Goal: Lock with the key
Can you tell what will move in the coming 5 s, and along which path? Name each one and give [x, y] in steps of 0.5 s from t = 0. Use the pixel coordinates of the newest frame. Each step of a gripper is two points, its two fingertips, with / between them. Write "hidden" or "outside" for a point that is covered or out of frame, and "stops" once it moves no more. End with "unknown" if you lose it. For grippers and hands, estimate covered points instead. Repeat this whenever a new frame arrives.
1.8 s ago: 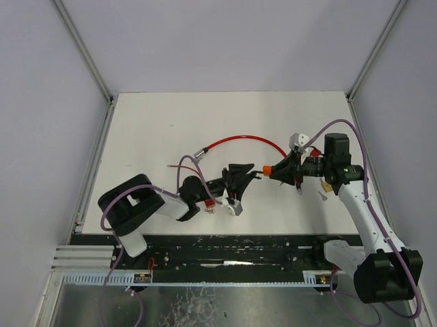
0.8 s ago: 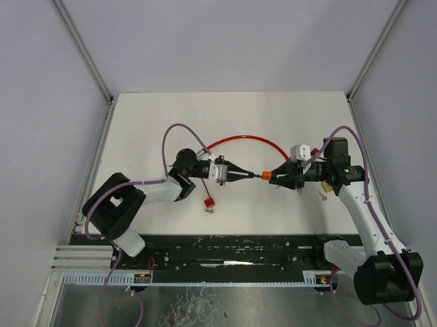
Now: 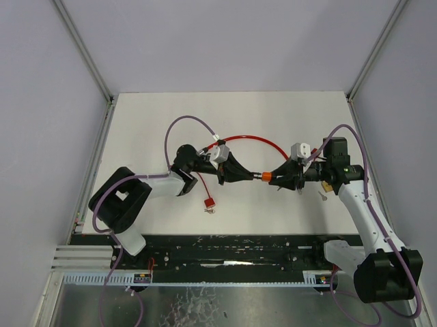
orange padlock with keys: [266, 176] [266, 175] [266, 176] [260, 179] [251, 182] [250, 183] [252, 187] [257, 192] [262, 197] [262, 188] [262, 179]
robot's left gripper: [254, 176]/[254, 177] [256, 175]/[256, 177] [259, 175]/[259, 177] [261, 185]/[260, 186] [251, 186]/[250, 187] [248, 187]/[248, 188] [250, 187]/[250, 188] [255, 193]/[255, 194] [260, 198]/[259, 199] [256, 179]/[256, 183] [251, 167]/[250, 180]
robot's right gripper: [269, 182]/[269, 175] [268, 180]/[269, 173] [269, 179]/[269, 173] [264, 180]/[265, 174] [252, 181]/[252, 176] [252, 186]/[252, 181] [254, 192]/[255, 187] [257, 197]/[259, 193] [263, 203]/[264, 200] [260, 187]/[261, 182] [263, 182]/[264, 178]

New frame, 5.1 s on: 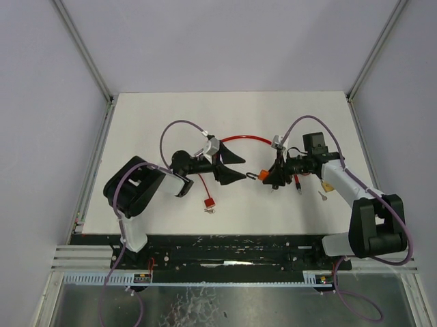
orange padlock with keys: [262, 176] [266, 159] [268, 151] [267, 151] [264, 156] [264, 157] [259, 159] [254, 175] [254, 191] [257, 195] [258, 195]
robot's left gripper: [246, 161]/[247, 175] [244, 151]/[248, 162] [253, 149]/[258, 153] [258, 153]/[266, 152] [263, 151]/[269, 149] [265, 155]/[271, 154] [263, 154]/[269, 156] [256, 182]/[257, 192] [258, 188]/[257, 199] [264, 193]/[261, 204] [263, 193]/[261, 203]
robot's right gripper: [263, 181]/[264, 176] [266, 155]/[268, 150] [267, 157]/[270, 152] [264, 156]/[267, 152] [260, 161]/[263, 156] [262, 160]/[265, 156] [263, 168]/[270, 151] [273, 170]/[277, 155] [268, 199]/[264, 177] [264, 193]/[262, 186] [262, 192]/[262, 192]

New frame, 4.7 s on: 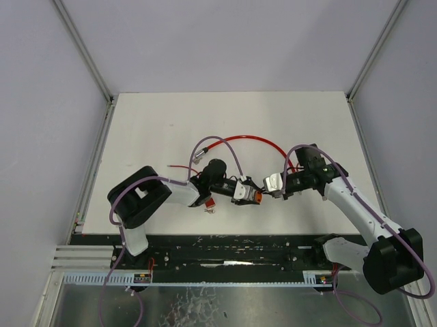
orange padlock with keys: [257, 196] [260, 192] [261, 194] [260, 195] [261, 188] [259, 182] [257, 182] [257, 184] [258, 185] stops
robot's left gripper: [264, 194]/[261, 204] [260, 182]/[259, 203] [259, 180]/[256, 200] [266, 190]/[263, 201] [265, 189]/[264, 194] [262, 179]/[263, 185] [258, 182]/[259, 188] [260, 184]/[261, 190] [262, 186]/[262, 191] [262, 187]/[262, 192] [260, 190]/[260, 195]
robot's right gripper: [263, 193]/[262, 189] [265, 188]/[265, 188] [266, 190]/[266, 190] [266, 188]/[266, 188] [266, 184]/[266, 184] [266, 176]/[266, 176] [272, 186]/[273, 164] [271, 189]/[271, 176] [269, 185]/[269, 180] [269, 183]/[269, 182] [267, 186]/[267, 186]

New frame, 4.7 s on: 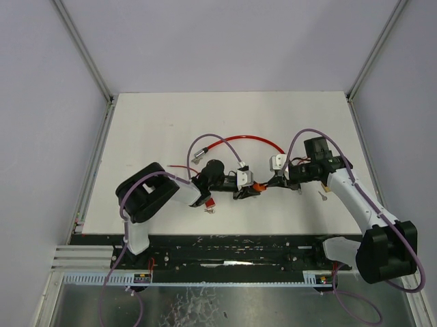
orange padlock with keys: [258, 187] [257, 189] [257, 189] [256, 190] [251, 194] [247, 194] [245, 195] [243, 195] [262, 183] [286, 164] [303, 149]
robot's left gripper: [261, 188]/[261, 193] [260, 189]/[260, 194] [259, 187]/[260, 193] [258, 189]/[259, 194] [254, 194]/[255, 199] [250, 194]/[251, 198] [248, 196]/[249, 200] [245, 199]/[246, 203] [251, 167]/[256, 189] [231, 163]/[242, 185] [206, 158]/[223, 167]
robot's right gripper: [268, 184]/[268, 184] [267, 186]/[267, 186] [266, 186]/[266, 186] [264, 187]/[264, 187] [257, 190]/[257, 190] [254, 189]/[254, 189] [250, 189]/[250, 189] [242, 190]/[242, 190] [259, 184]/[259, 184] [298, 158]/[298, 158] [314, 149]/[314, 149]

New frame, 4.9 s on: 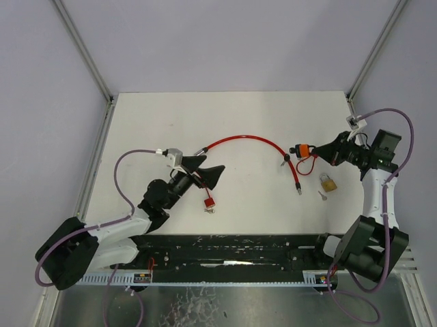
orange padlock with keys: [303, 151] [300, 140] [297, 130] [296, 135] [297, 138] [299, 141] stops
robot's left gripper: [208, 157]/[225, 167] [197, 170]/[216, 174] [187, 171]/[208, 171] [185, 178]/[205, 176] [186, 177]/[205, 175] [191, 175]/[209, 174] [202, 186]/[224, 187] [198, 193]/[216, 191] [200, 199]/[220, 197] [195, 197]/[219, 193] [205, 185]/[230, 187]
robot's right gripper: [314, 149]/[314, 149] [317, 142]/[317, 142] [306, 129]/[306, 129] [303, 135]/[303, 135] [304, 135]/[309, 137] [310, 134]/[320, 135] [296, 152]/[307, 143] [293, 163]/[305, 153] stops

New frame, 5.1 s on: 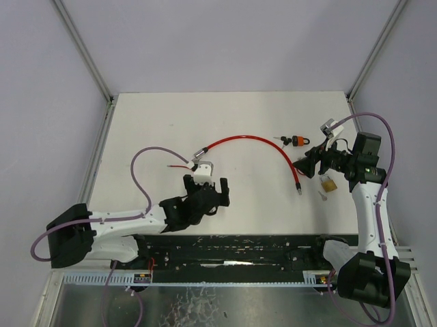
red padlock with thin open cable: [203, 185] [203, 185] [203, 185] [203, 185] [203, 185] [203, 185] [205, 185] [222, 182] [239, 180] [254, 179] [259, 186]
robot's left gripper: [205, 188]/[229, 190] [201, 195]/[225, 196] [195, 206]/[220, 205] [193, 207]/[216, 204] [197, 205]/[215, 203] [199, 203]/[211, 201] [203, 202]/[212, 200] [211, 195]/[219, 194] [230, 187]/[238, 190] [246, 186]/[252, 189] [252, 194]/[256, 197]
robot's right gripper: [293, 163]/[305, 153] [293, 163]/[305, 153] [293, 164]/[304, 154] [293, 164]/[304, 154] [293, 164]/[304, 154] [293, 164]/[304, 154] [293, 164]/[304, 154] [292, 165]/[303, 154] [291, 166]/[301, 155] [286, 185]/[294, 161] [284, 194]/[288, 171]

